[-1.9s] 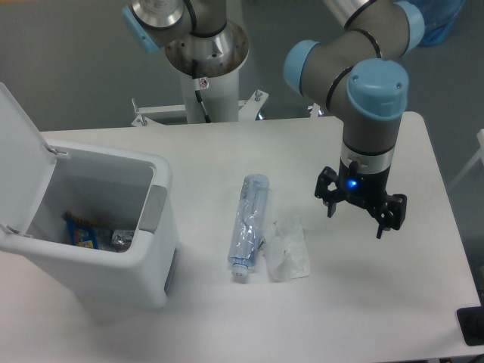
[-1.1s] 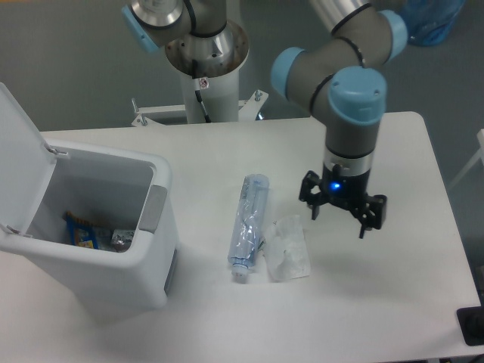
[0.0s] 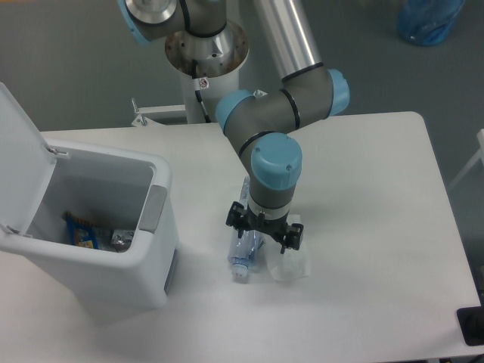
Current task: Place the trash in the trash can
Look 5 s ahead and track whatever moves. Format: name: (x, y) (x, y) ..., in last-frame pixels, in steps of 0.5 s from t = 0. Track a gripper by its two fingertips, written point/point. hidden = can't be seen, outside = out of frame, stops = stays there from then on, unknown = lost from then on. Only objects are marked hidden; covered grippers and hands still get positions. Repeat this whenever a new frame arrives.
crumpled white plastic bag: (287, 249) (287, 249) (287, 249) (291, 256) (289, 281) (277, 300) (237, 277) (163, 243) (119, 220) (121, 229) (126, 236)
gripper: (282, 248)/(243, 234) (298, 266)/(257, 252) (309, 259)/(278, 250) (282, 263)/(282, 263) (274, 282)/(274, 282) (281, 310)/(281, 310) (247, 276)/(247, 276) (159, 233)/(159, 233) (125, 194)/(106, 184) (144, 199)/(94, 171) (192, 233)/(141, 209)

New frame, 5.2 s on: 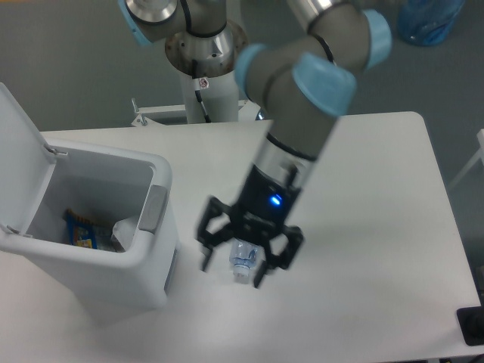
clear plastic bottle: (250, 225) (250, 225) (250, 225) (250, 225) (250, 225) (250, 225) (252, 226) (255, 226) (255, 235) (257, 255) (259, 267)
gripper: (255, 288)/(208, 274) (278, 285)/(237, 276) (269, 282)/(232, 271) (272, 284)/(236, 273) (263, 285)/(228, 274) (259, 282)/(224, 271) (259, 279)/(227, 268) (250, 275)/(235, 270) (245, 278)/(241, 277) (255, 311)/(250, 310) (268, 330)/(262, 330)

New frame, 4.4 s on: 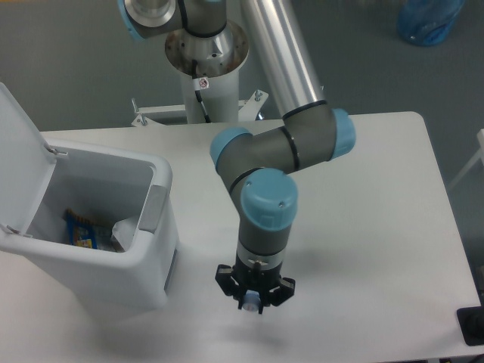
clear plastic bottle: (256, 253) (258, 266) (254, 271) (224, 252) (180, 230) (128, 220) (88, 222) (85, 217) (92, 206) stops
gripper: (253, 307)/(249, 306) (266, 329)/(260, 328) (278, 323)/(271, 322) (234, 287)/(225, 283) (203, 265)/(194, 261) (130, 259)/(121, 255) (72, 270)/(64, 265) (89, 257)/(46, 222) (121, 259)/(65, 217) (213, 267)/(153, 231) (335, 294)/(278, 277)

